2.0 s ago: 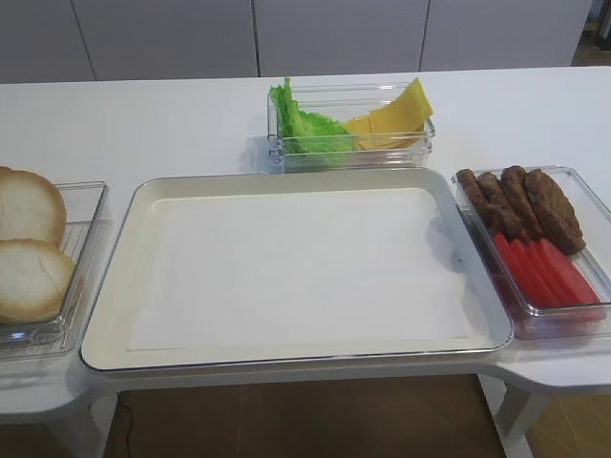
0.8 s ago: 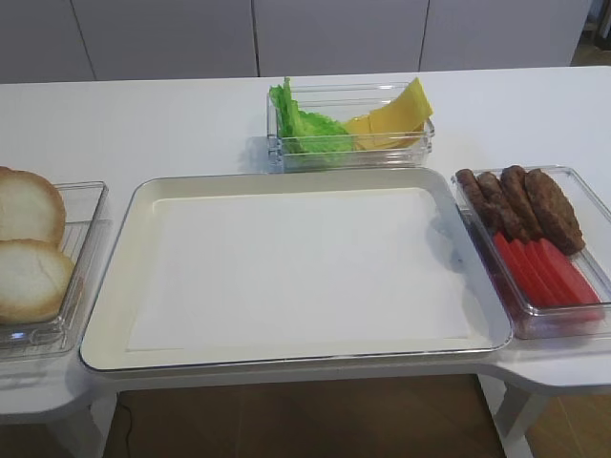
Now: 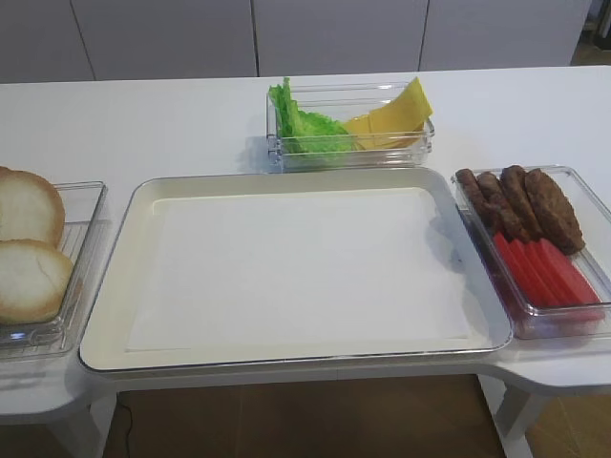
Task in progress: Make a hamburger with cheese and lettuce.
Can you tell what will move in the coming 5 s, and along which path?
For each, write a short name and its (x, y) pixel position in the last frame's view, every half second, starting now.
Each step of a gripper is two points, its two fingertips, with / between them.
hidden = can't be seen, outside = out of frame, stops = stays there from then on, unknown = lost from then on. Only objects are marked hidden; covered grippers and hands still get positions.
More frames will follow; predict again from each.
toasted bun half: (3, 198) (3, 198) (3, 198) (3, 198) (3, 198) (3, 198) (5, 198) (7, 193) (4, 184) hidden (31, 49)

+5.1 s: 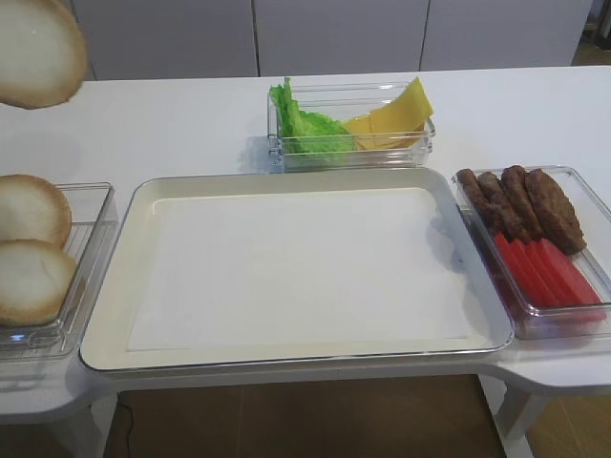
toasted bun half: (31, 49) (216, 130) (268, 183) (305, 225) (304, 241) (302, 250) (300, 260) stops
robot's left gripper: outside (170, 105)/(174, 104) (264, 173)/(268, 171) (270, 211)/(274, 208) (271, 222)/(276, 219) (267, 234)/(274, 230) (256, 234)/(288, 220) (230, 172)/(268, 164) (77, 122)/(124, 128) outside outside

